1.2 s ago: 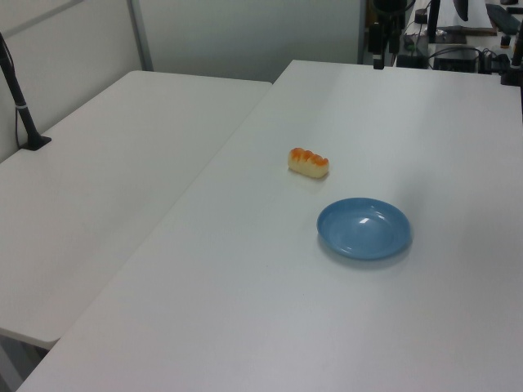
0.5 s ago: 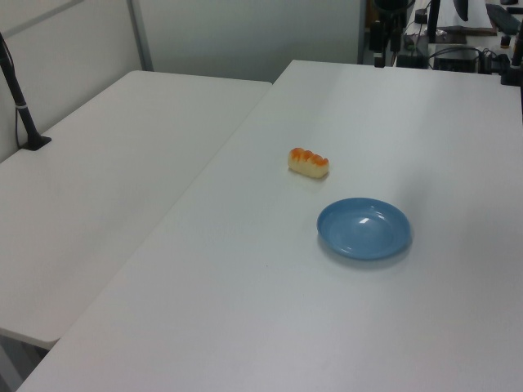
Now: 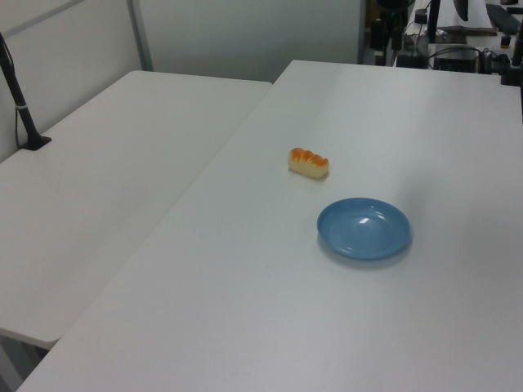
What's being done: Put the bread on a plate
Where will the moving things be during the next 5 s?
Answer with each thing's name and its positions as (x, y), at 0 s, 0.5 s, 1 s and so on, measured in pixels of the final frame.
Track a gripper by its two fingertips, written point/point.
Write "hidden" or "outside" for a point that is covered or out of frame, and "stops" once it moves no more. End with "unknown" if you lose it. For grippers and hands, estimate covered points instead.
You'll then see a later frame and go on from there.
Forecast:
bread roll with orange top: (308, 163) (308, 163) (308, 163) (308, 163) (308, 163) (308, 163) (308, 163) (307, 162) (308, 132) (319, 111) (329, 123)
gripper: (396, 51)/(381, 66) (394, 52)/(380, 67) (365, 75)/(349, 91) (340, 108)/(321, 122) (326, 137)/(307, 152) (321, 154)/(302, 170) (317, 163)/(304, 174) (312, 167)/(307, 171) (308, 135)/(303, 139) (323, 109)/(318, 113) (331, 126)/(327, 131)

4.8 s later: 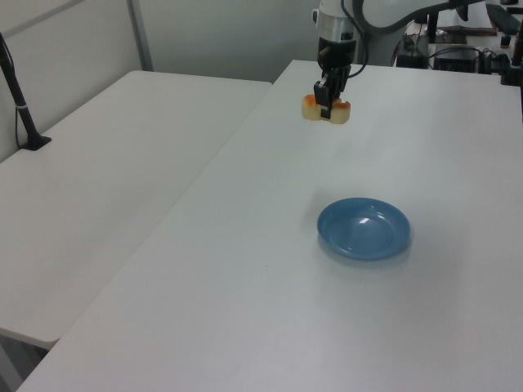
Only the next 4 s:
bread roll with orange top: (326, 109) (332, 137) (343, 162) (357, 182) (365, 200) (369, 214) (372, 221) stops
gripper: (330, 114)/(326, 118) (334, 145)/(330, 151) (345, 163)/(342, 169) (366, 183)/(364, 190) (366, 205)/(364, 212) (369, 204)/(361, 227) (367, 196)/(357, 221) (372, 131)/(359, 152) (386, 87)/(374, 106)

